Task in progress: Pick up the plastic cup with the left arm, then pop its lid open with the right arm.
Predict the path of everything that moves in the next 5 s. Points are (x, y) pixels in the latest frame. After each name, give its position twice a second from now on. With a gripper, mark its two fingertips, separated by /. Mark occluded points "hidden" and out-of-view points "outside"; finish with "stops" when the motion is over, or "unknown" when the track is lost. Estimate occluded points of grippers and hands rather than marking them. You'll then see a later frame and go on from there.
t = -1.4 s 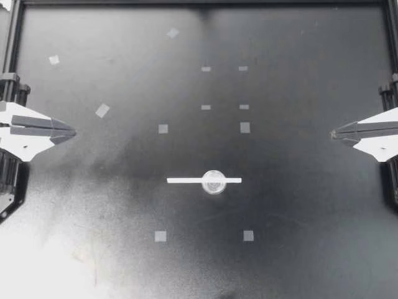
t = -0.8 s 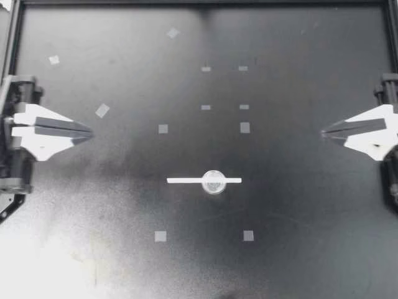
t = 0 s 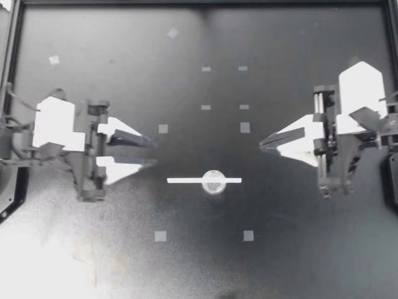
clear plastic cup: (213, 182) (213, 182) (213, 182) (213, 182) (213, 182) (214, 182) (214, 182) (213, 182) (213, 180) (209, 169) (201, 150)
clear round plastic lid: (214, 182) (214, 182) (214, 182) (214, 182) (214, 182) (215, 182) (220, 182) (221, 182) (222, 180) (216, 168) (205, 149)
robot's left gripper: (148, 138)/(148, 163) (168, 148)/(168, 176) (183, 162)/(183, 188) (193, 163)/(193, 194) (200, 164)/(200, 194) (204, 165)/(204, 195) (207, 164)/(207, 194) (208, 166)/(208, 195) (208, 174)/(208, 187) (202, 153)/(203, 167) (183, 131)/(184, 146)
robot's right gripper: (270, 141)/(270, 141) (246, 154)/(246, 154) (235, 162)/(235, 162) (228, 171)/(228, 170) (227, 174)/(227, 174) (227, 176)/(227, 176) (228, 177)/(228, 177) (226, 178)/(226, 178) (226, 178)/(226, 178) (245, 167)/(248, 152) (267, 126)/(256, 127)

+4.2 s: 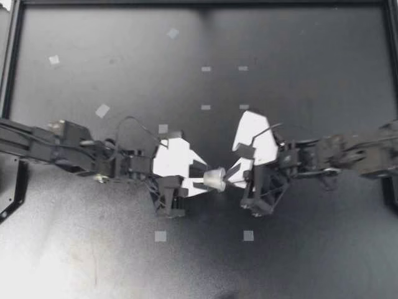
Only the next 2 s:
clear plastic cup: (214, 179) (206, 161) (198, 143) (195, 140) (195, 141)
clear round plastic lid: (223, 179) (211, 161) (200, 142) (206, 166) (217, 201)
robot's left gripper: (209, 173)/(209, 184) (177, 134)/(178, 149) (189, 131)/(190, 146) (190, 133)/(192, 148) (191, 135)/(193, 149)
robot's right gripper: (227, 176)/(227, 176) (269, 149)/(269, 123) (249, 138)/(235, 136) (232, 141)/(218, 136) (302, 121)/(258, 95)

